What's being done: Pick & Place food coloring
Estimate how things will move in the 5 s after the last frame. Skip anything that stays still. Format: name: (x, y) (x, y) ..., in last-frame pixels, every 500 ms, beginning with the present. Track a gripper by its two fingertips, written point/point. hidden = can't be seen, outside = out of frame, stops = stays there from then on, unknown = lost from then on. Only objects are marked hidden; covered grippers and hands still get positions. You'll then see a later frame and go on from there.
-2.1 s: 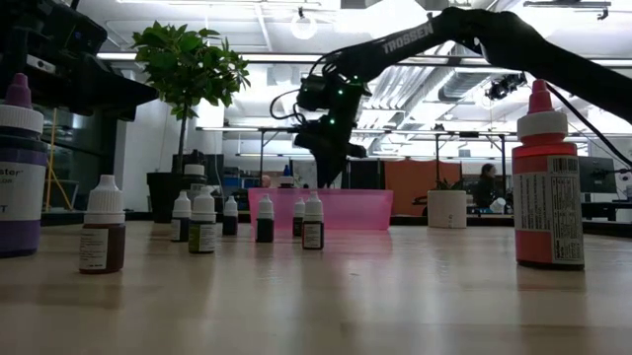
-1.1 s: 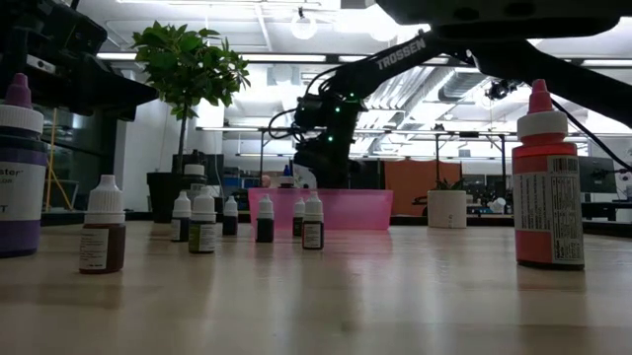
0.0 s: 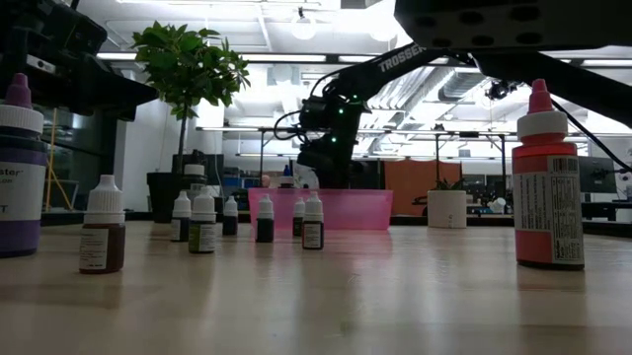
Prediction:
right gripper: (325, 212)/(335, 212) (323, 210)/(337, 210) (315, 179)/(329, 180) (306, 83)/(315, 87) (319, 63)/(323, 64) (352, 59)/(356, 59) (378, 67)/(381, 67) (371, 126)/(376, 126) (356, 177)/(363, 177) (310, 197)/(324, 199) (298, 202)/(318, 201)

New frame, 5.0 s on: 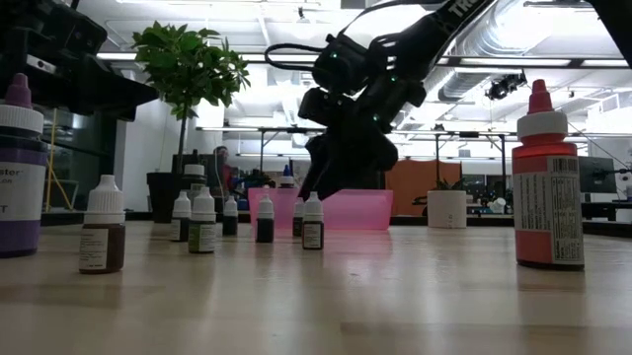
small dark green food coloring bottle: (299, 218) (299, 218) (299, 218) (299, 216) (301, 197) (307, 157) (333, 155) hidden hidden hidden hidden
right gripper: (298, 202)/(318, 201) (299, 208)/(316, 210) (292, 211)/(301, 213) (292, 209)/(300, 211) (294, 192)/(302, 194) (301, 153)/(308, 155) (328, 154)/(337, 153) (348, 184)/(359, 183) (354, 201)/(365, 201) (353, 209)/(365, 209) (353, 217)/(365, 217)

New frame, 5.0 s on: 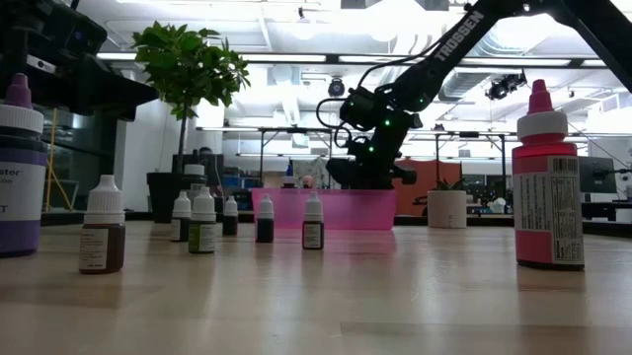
right gripper: (353, 217)/(365, 217) (345, 206)/(362, 206) (325, 171)/(338, 171) (302, 158)/(310, 158) (285, 172)/(290, 173) (272, 189)/(276, 190) (254, 199)/(260, 201) (237, 205)/(244, 207) (220, 211)/(230, 212) stops

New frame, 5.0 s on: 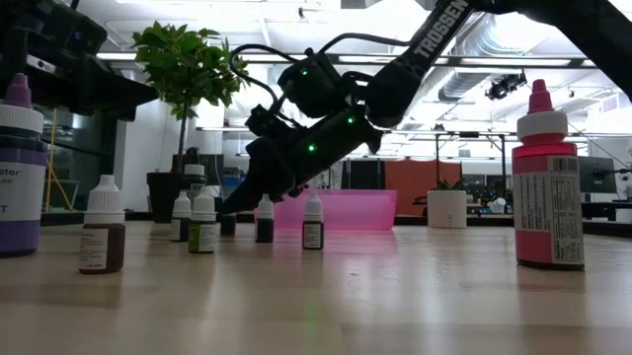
small dark blue food coloring bottle: (228, 216) (228, 200) (243, 180) (268, 159) (304, 153) (330, 163) hidden hidden hidden hidden hidden
right gripper: (221, 211)/(228, 212) (222, 195)/(229, 195) (238, 177)/(245, 177) (263, 157)/(271, 158) (298, 152)/(308, 153) (329, 172)/(340, 172) (338, 191)/(349, 191) (340, 202)/(351, 202) (342, 211)/(353, 211) (341, 215)/(354, 215) (339, 215)/(357, 215)

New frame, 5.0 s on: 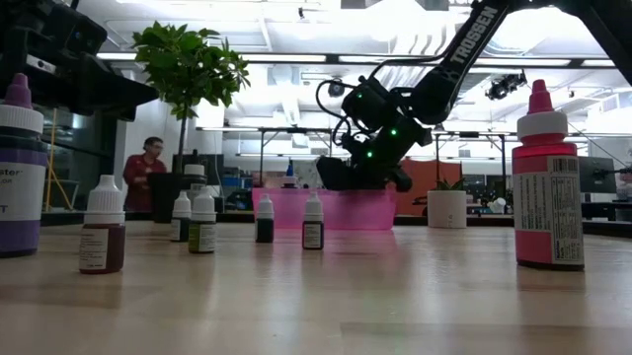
right gripper: (339, 215)/(357, 215) (339, 184)/(357, 185) (333, 134)/(349, 135) (317, 83)/(330, 85) (307, 46)/(312, 48) (284, 16)/(289, 19) outside (180, 63)/(191, 67) (136, 144)/(147, 149) (114, 174)/(117, 170) (104, 193)/(107, 187)

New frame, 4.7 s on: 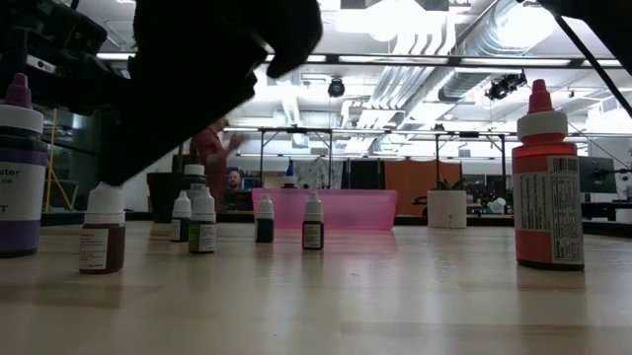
small red food coloring bottle: (103, 227) (103, 227) (103, 227) (103, 227) (103, 227) (103, 227) (102, 227) (111, 223) (160, 205) (230, 121) (316, 110)
right gripper: (107, 183)/(107, 177) (102, 197)/(108, 192) (98, 211)/(109, 206) (96, 216)/(109, 211) (105, 212)/(114, 208) (104, 211)/(113, 208) (101, 209)/(111, 206) (108, 205)/(121, 202) (152, 187)/(176, 187) (222, 105)/(240, 107) (310, 100)/(321, 100)

